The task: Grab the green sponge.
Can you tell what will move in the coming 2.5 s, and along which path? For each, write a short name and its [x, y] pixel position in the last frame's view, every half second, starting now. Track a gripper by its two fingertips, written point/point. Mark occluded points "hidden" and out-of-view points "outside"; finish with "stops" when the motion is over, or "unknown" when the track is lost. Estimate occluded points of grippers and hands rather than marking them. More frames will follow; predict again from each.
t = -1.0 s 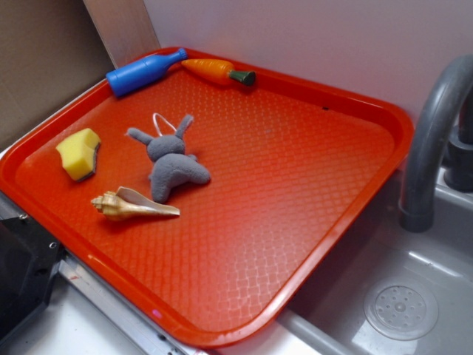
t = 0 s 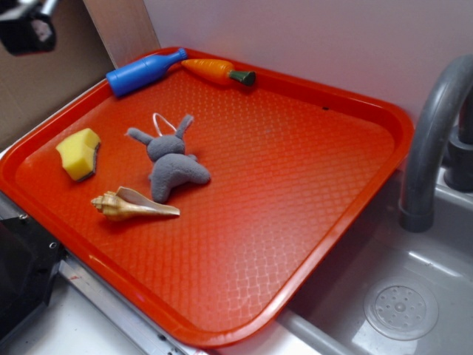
yellow sponge with green pad: [79, 154] [79, 154] [79, 154] [78, 153] [71, 147] [65, 142]
robot's right gripper: outside/[41, 42] [22, 91]/[84, 76] [43, 119]/[99, 105] [61, 149]/[113, 139] [78, 158]/[122, 148] [75, 155]/[105, 151]

